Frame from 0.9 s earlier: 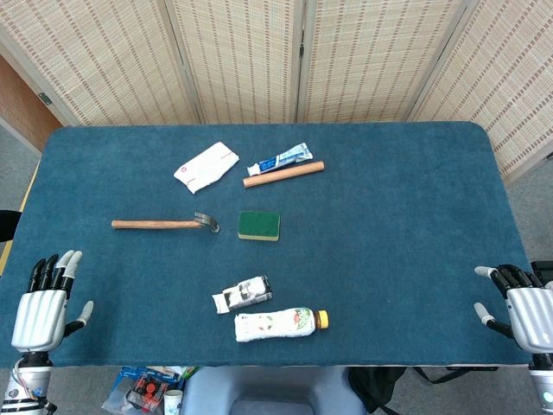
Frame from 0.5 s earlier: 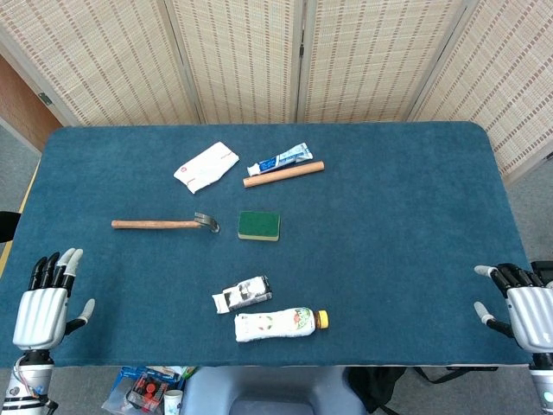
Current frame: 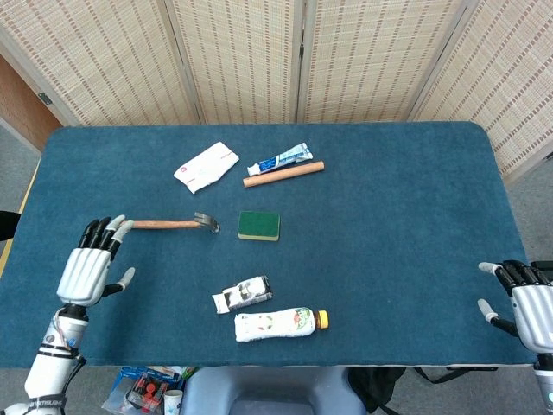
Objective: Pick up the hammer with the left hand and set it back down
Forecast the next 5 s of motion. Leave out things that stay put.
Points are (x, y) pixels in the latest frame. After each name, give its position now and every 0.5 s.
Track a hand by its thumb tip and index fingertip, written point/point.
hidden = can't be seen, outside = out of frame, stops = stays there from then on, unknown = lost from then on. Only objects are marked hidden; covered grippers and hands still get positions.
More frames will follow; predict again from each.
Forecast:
wooden-handled claw hammer: (168, 224) (168, 224) (168, 224) (168, 224) (168, 224) (168, 225) (169, 226) (179, 221) (204, 218) (209, 219) (200, 218)
left robot hand: (133, 269)/(131, 222) (172, 246)/(179, 199) (183, 239)/(189, 202) (186, 239)/(192, 213) (184, 235)/(187, 214) (182, 233)/(186, 215) (186, 230)/(189, 214) (200, 223)/(203, 208) (225, 222)/(230, 207) (231, 225)/(236, 210) (222, 223)/(226, 208)
right robot hand: (480, 301)/(480, 265) (483, 303)/(482, 267) (484, 303)/(483, 268) (486, 303)/(486, 269) (486, 303)/(486, 268) (486, 303)/(486, 268) (487, 303)/(487, 268) (487, 303)/(488, 269) (486, 305)/(486, 270) (490, 307)/(492, 271) (491, 307)/(492, 272)

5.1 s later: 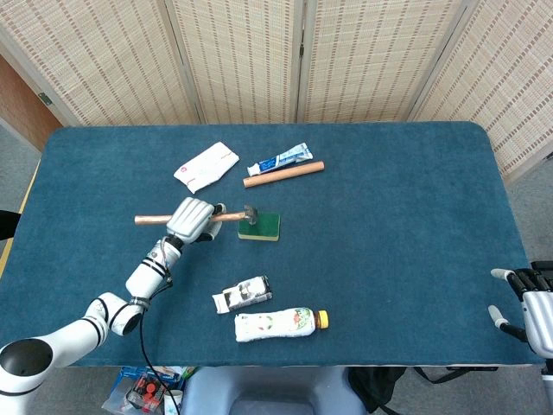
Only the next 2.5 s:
wooden-handled claw hammer: (198, 218) (198, 221) (175, 219) (170, 217) stops
left robot hand: (220, 222)/(224, 207) (220, 225)/(224, 210) (199, 220)/(200, 207) (188, 227)/(193, 187) (150, 233)/(147, 188) (91, 276)/(75, 228)
right robot hand: (491, 307)/(493, 272) (492, 308)/(493, 273) (487, 306)/(488, 271) (486, 306)/(486, 271) (489, 310)/(490, 274) (481, 307)/(481, 272)

